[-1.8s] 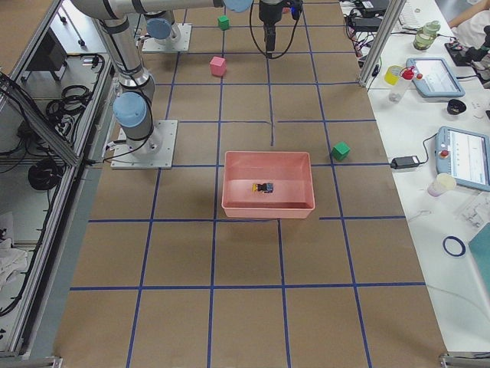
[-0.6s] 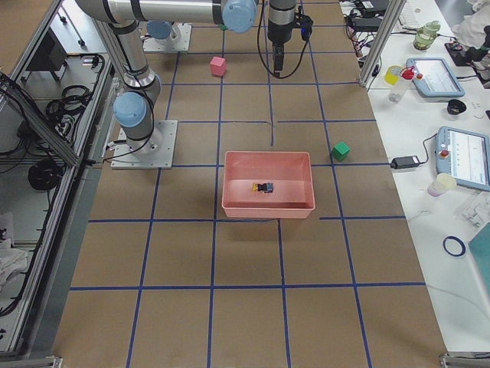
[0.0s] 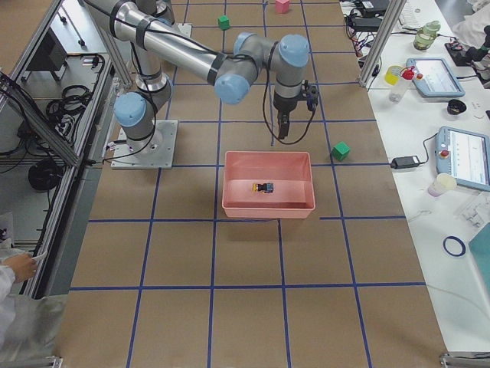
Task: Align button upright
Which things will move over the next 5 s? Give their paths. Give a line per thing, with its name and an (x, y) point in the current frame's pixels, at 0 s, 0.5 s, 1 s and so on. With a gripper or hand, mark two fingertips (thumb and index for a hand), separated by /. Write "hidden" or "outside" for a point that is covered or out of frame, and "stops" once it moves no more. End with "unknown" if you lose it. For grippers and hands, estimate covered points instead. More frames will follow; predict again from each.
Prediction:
yellow-capped black push button: (263, 187) (263, 187) (263, 187) (263, 187) (263, 187) (263, 187) (263, 187) (263, 186) (269, 170) (277, 153) (282, 127)
human hand on the left: (34, 260)/(37, 266) outside outside outside outside outside outside (24, 223)/(26, 228) (39, 195)/(41, 201) (56, 162)/(58, 168) (71, 127)/(73, 134)
robot's right gripper: (281, 119)/(281, 139) (274, 163)/(274, 182) (273, 168)/(272, 187) (273, 170)/(272, 189) (274, 174)/(274, 193) (272, 175)/(274, 194) (272, 176)/(274, 194) (271, 182)/(272, 191) (272, 182)/(273, 189) (284, 161)/(286, 169) (294, 123)/(296, 130)

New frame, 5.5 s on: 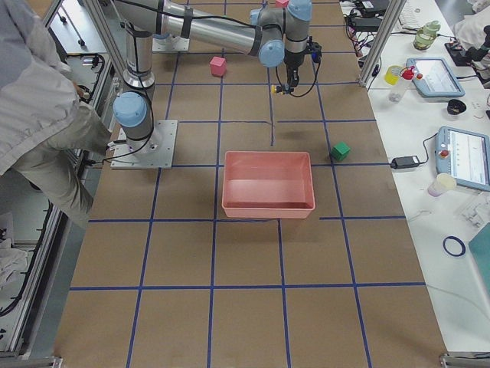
yellow-capped black push button: (281, 89) (275, 78) (270, 72) (268, 75) (265, 77) stops
human hand on the left: (81, 91)/(83, 97) outside outside outside (83, 13)/(81, 19) outside outside outside outside outside outside
robot's left gripper: outside outside outside outside outside outside outside outside (261, 5)/(263, 14) (256, 30)/(260, 39) (253, 48)/(259, 56)
robot's right gripper: (290, 86)/(291, 91) (283, 71)/(284, 76) (277, 68)/(278, 73) (275, 71)/(276, 76) (272, 74)/(273, 79) (272, 65)/(275, 77) (275, 56)/(279, 70) (265, 40)/(269, 54) (270, 33)/(275, 48) stops

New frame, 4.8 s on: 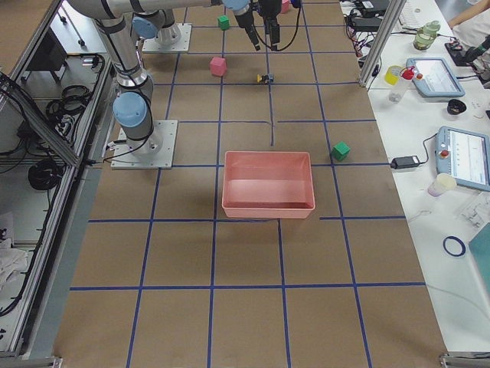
yellow-capped black push button: (265, 78) (265, 78) (265, 78) (265, 78) (264, 78) (264, 78) (267, 73) (269, 67) (268, 68) (264, 72) (261, 75)
robot's left gripper: (254, 43)/(259, 51) (254, 57)/(259, 66) (258, 66)/(264, 74) (262, 73)/(266, 82) (262, 77)/(265, 84) (262, 79)/(264, 82) (265, 75)/(269, 77) (269, 68)/(274, 68) (262, 70)/(268, 71) (258, 73)/(265, 74) (257, 76)/(263, 77)

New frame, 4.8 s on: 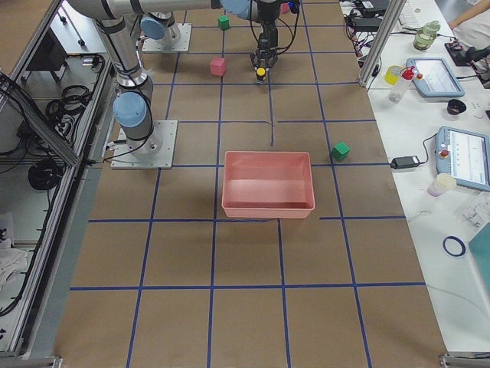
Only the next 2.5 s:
robot's left gripper: (257, 75)/(263, 76) (258, 76)/(264, 76) (256, 70)/(272, 72) (269, 55)/(286, 55) (277, 23)/(289, 26) outside

